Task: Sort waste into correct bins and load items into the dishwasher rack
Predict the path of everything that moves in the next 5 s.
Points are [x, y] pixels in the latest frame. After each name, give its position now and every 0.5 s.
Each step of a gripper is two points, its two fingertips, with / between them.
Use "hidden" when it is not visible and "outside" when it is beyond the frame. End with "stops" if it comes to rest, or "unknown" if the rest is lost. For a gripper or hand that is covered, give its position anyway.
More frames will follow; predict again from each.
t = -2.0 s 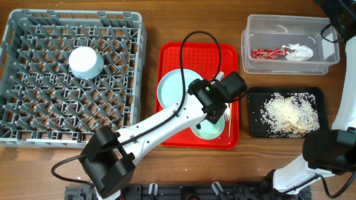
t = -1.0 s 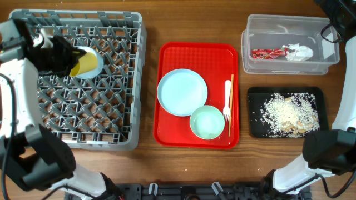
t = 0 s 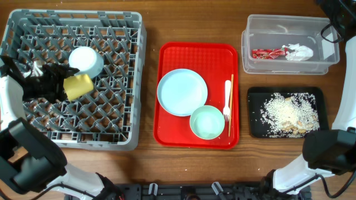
yellow cup: [78, 87] [77, 86] [81, 83] [89, 70] [92, 75] [85, 98] stops
robot's left gripper: [76, 86]/[78, 71] [64, 85]/[68, 74] [78, 74]/[78, 74] [89, 60]/[89, 60] [87, 75]/[91, 67] [57, 101]/[63, 89] [86, 82]/[92, 77] [176, 76]/[189, 79] [207, 110]/[217, 116] [198, 109]/[206, 113] [188, 106]/[196, 110]

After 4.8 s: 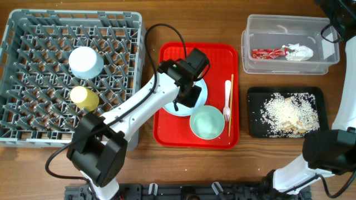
mint green bowl: [207, 122] [208, 123] [209, 122] [214, 117] [218, 113] [207, 85] [177, 52] [129, 29] [88, 22] [62, 19] [42, 25]
light blue plate: [182, 92] [182, 94] [175, 103] [177, 102] [182, 99] stops
robot's left gripper: [181, 96]/[191, 100] [193, 111]/[201, 115] [197, 116]/[197, 116] [201, 111]/[201, 111] [206, 105]/[206, 105] [202, 92]/[202, 92] [163, 43]/[163, 43] [99, 19]/[99, 19] [61, 10]/[61, 10] [53, 12]/[53, 12] [33, 19]/[33, 19]

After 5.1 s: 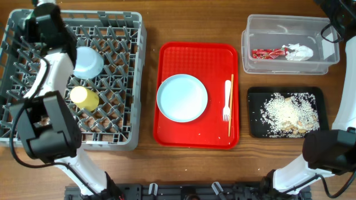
mint green bowl: [36, 28] [19, 39] [24, 37] [42, 36] [55, 47] [55, 47] [55, 47] [55, 47] [57, 47] [60, 48] [60, 49]
robot's left gripper: [25, 22]/[25, 22] [5, 28]/[5, 28] [13, 28]/[15, 29] [33, 20]/[43, 23] [61, 32]/[77, 33] [37, 23]/[39, 21] [43, 42]/[43, 42] [47, 40]/[47, 40] [48, 46]/[48, 46] [60, 35]/[60, 35] [76, 51]/[84, 31]

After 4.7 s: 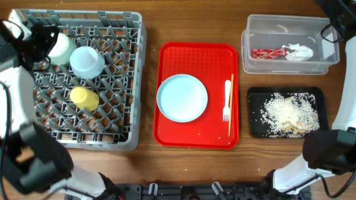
light blue plate: [182, 98] [182, 98] [182, 98] [182, 98] [182, 98] [182, 98] [182, 98] [182, 97] [181, 93] [178, 88] [168, 74]
robot's left gripper: [58, 30]/[59, 28] [93, 59]/[103, 41] [136, 66]/[153, 61] [129, 66]/[147, 59] [111, 65]/[123, 54] [178, 76]/[200, 76] [200, 93]/[215, 99] [203, 101]/[212, 104] [204, 98]/[204, 98] [204, 92]/[204, 92] [199, 78]/[199, 78]
robot's right gripper: outside/[347, 20] outside/[347, 20] [275, 3]/[292, 26] [210, 52]/[236, 59] [200, 57]/[225, 62] [242, 38]/[262, 55] [246, 37]/[266, 55] [247, 36]/[266, 54] [247, 30]/[266, 48] [248, 22]/[267, 39] [248, 22]/[267, 39]

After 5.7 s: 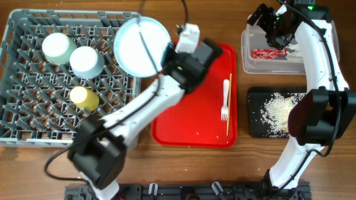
light blue plate: [142, 47] [135, 40] [127, 32] [123, 29] [120, 31] [110, 41] [97, 54] stops
robot's left gripper: [169, 43]/[169, 43] [158, 34]/[158, 34] [146, 25]/[146, 25] [136, 15]/[136, 15] [123, 17]/[123, 17] [104, 20]/[106, 17] [90, 24]/[98, 16] [57, 31]/[57, 31] [76, 38]/[76, 38] [73, 35]/[73, 35] [68, 49]/[68, 49]

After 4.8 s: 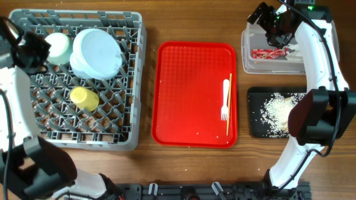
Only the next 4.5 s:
light blue plate: [97, 53] [100, 52] [100, 52] [101, 51] [108, 43] [112, 46] [116, 48] [118, 49] [118, 49] hidden
robot's left gripper: [46, 48]/[46, 48] [84, 46]/[84, 46] [75, 34]/[75, 34] [54, 50]/[54, 50] [94, 42]/[94, 42] [67, 57]/[82, 38] [52, 94]/[72, 68] [63, 108]/[68, 101] [124, 63]/[124, 63] [125, 46]/[125, 46]

